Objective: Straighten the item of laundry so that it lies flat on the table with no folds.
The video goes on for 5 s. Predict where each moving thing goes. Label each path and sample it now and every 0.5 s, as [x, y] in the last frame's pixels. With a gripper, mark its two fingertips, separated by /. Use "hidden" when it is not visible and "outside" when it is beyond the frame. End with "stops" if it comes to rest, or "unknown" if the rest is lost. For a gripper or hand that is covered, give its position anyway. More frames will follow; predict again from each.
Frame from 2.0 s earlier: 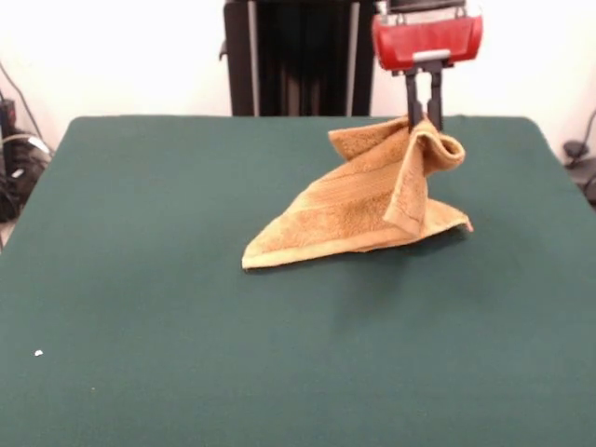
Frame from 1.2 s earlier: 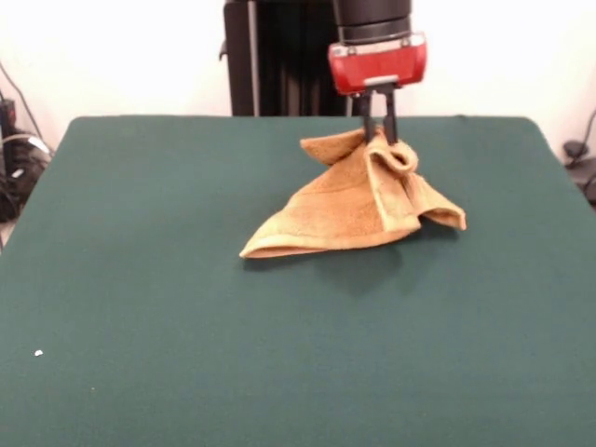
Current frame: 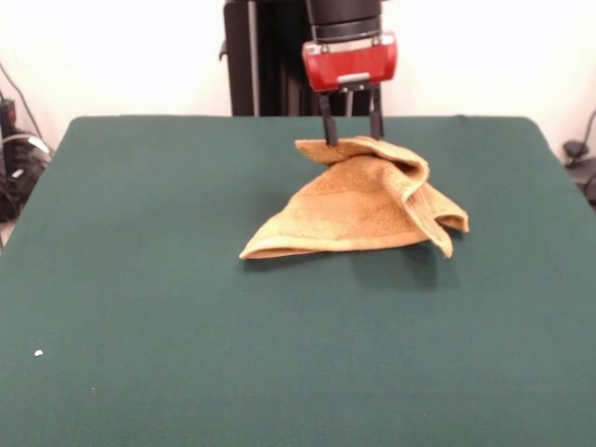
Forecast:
gripper: [373, 139]/[340, 144] [377, 146]/[345, 151] [380, 152]/[351, 159] [379, 150]/[350, 157] [369, 135]/[337, 139] [358, 116]/[324, 116] [376, 116]/[341, 117] [382, 132]/[345, 134] [393, 156]/[355, 159] [396, 182]/[360, 187] [405, 194]/[373, 200]

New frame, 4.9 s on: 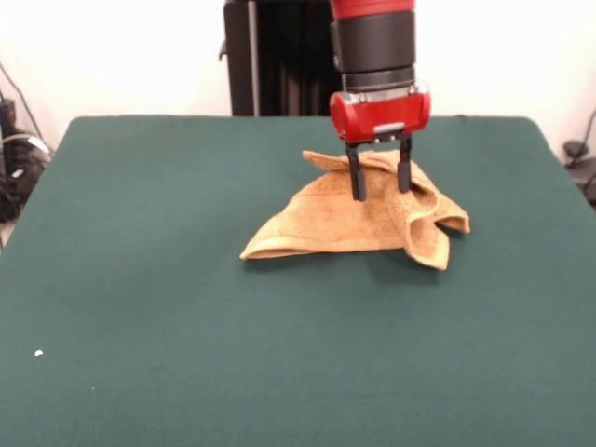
orange towel: [362, 211] [362, 210] [356, 201] [359, 201] [359, 195] [375, 195] [399, 197] [409, 202] stops
gripper: [402, 191]/[369, 198] [404, 191]/[372, 199] [376, 174]/[344, 181] [332, 151]/[301, 157] [341, 139]/[311, 145] [372, 133]/[345, 139] [436, 126]/[411, 135] [444, 135]/[418, 142] [457, 147]/[431, 151] [437, 153]/[437, 153] [438, 151]/[438, 151]

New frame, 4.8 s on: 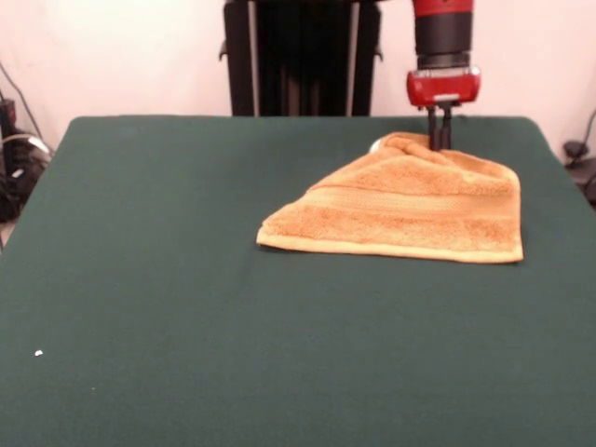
gripper: [438, 152]/[438, 152] [439, 148]/[439, 148] [444, 108]/[444, 108] [467, 82]/[467, 82] [477, 79]/[477, 79] [456, 84]/[456, 84] [430, 87]/[430, 87] [417, 99]/[417, 99] [410, 119]/[410, 119] [413, 136]/[413, 136] [429, 159]/[419, 158]

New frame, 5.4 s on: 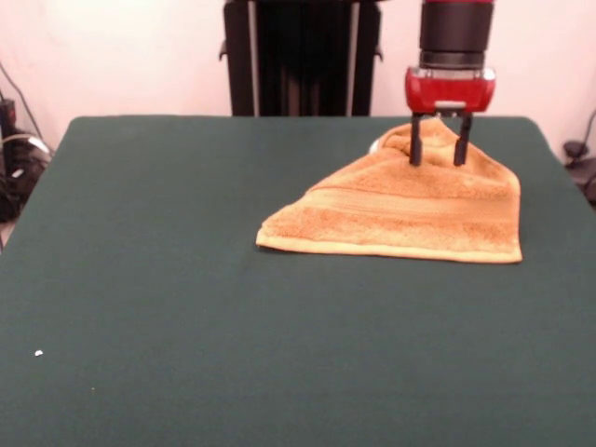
gripper: [452, 167]/[420, 165] [473, 149]/[441, 149] [470, 125]/[439, 126] [466, 118]/[436, 119] [459, 128]/[431, 129] [444, 139]/[418, 140] [443, 139]/[417, 141] [443, 137]/[417, 139] [426, 120]/[399, 119] [433, 111]/[405, 109] [453, 111]/[424, 110]

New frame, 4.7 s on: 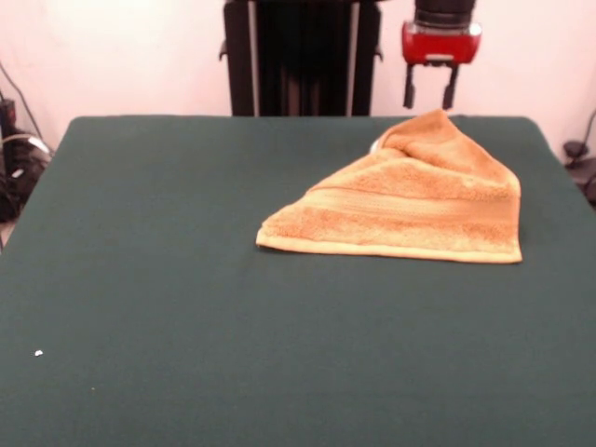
orange towel: [413, 197] [413, 197] [413, 197] [411, 203] [411, 204] [410, 203] [416, 198] [429, 190] [439, 186] [451, 182] [460, 174]
gripper: [441, 111]/[412, 109] [458, 116]/[429, 115] [479, 142]/[450, 143] [478, 167]/[450, 168] [450, 170]/[448, 170] [443, 169]/[443, 169] [458, 153]/[458, 153] [496, 122]/[496, 122] [509, 119]/[509, 119] [530, 117]/[530, 117] [537, 97]/[537, 97]

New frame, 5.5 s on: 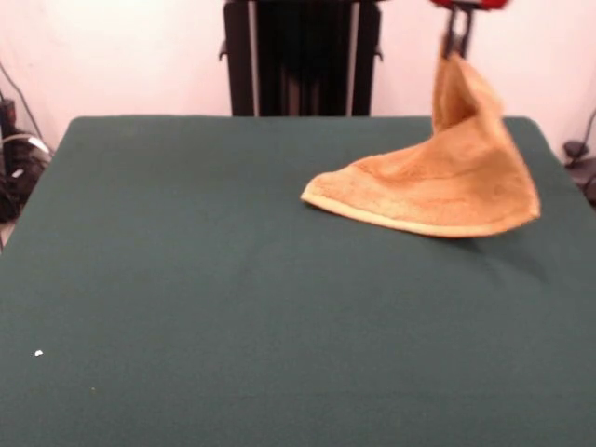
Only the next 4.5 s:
orange towel: [444, 169] [415, 155] [420, 149] [394, 130] [344, 118] [324, 133] [324, 145] [320, 148] [309, 152] [292, 163]
gripper: [461, 64]/[461, 64] [398, 41]/[398, 41] [412, 32]/[412, 32] outside outside [265, 45]/[265, 45] [263, 84]/[263, 84] [255, 106]/[255, 106] [245, 115]/[245, 115] [225, 127]/[225, 127]

